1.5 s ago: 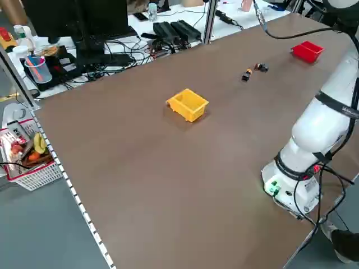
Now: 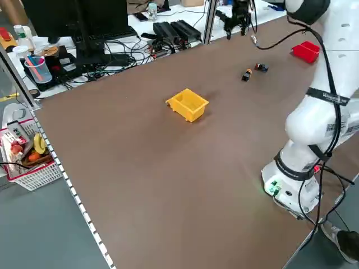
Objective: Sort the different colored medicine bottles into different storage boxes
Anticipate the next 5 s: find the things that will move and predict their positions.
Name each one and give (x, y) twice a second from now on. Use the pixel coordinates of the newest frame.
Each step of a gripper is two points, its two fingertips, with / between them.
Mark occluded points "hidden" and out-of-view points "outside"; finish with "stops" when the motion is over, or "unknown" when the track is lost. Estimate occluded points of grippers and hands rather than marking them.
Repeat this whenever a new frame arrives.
small black bottle with yellow-orange cap: (247, 75) (247, 75) (247, 75) (247, 75) (247, 74) (246, 74) (246, 74) (240, 68) (221, 63) (201, 71) (191, 89)
left gripper: (229, 39)/(243, 35) (239, 64)/(250, 61) (240, 68)/(251, 66) (242, 72)/(252, 71) (243, 74)/(252, 74) (243, 74)/(251, 74) (243, 73)/(250, 75) (237, 67)/(244, 68) (218, 61)/(226, 63) (197, 69)/(206, 70) (187, 88)/(195, 89)
right gripper: outside (274, 35)/(277, 36) (272, 40)/(275, 41) (269, 45)/(272, 46) (267, 48)/(270, 49) (267, 49)/(270, 50) (267, 49)/(270, 50) (267, 51)/(270, 52) (265, 60)/(268, 61) (263, 66)/(266, 69) (262, 67)/(265, 69)

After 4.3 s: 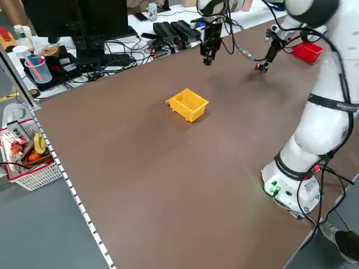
small black bottle with yellow-orange cap: (208, 59) (191, 87) (190, 92) (190, 97) (191, 102) (191, 106) stops
small black bottle with red cap: (261, 67) (261, 67) (261, 67) (268, 58) (280, 41) (292, 30) (305, 34) hidden hidden hidden hidden
left gripper: (204, 58)/(213, 59) (187, 86)/(195, 87) (187, 91)/(194, 92) (186, 77)/(195, 78) (185, 50)/(196, 51) (185, 27)/(196, 28) (188, 17)/(194, 18) (192, 12)/(195, 13) (195, 11)/(198, 11) stops
right gripper: (263, 66)/(266, 68) (262, 67)/(265, 69) (262, 66)/(265, 69) (269, 56)/(272, 59) (281, 40)/(284, 43) (293, 28)/(296, 31) (306, 33)/(309, 35) (310, 35)/(314, 37) (310, 35)/(313, 36) (310, 35)/(313, 36) outside

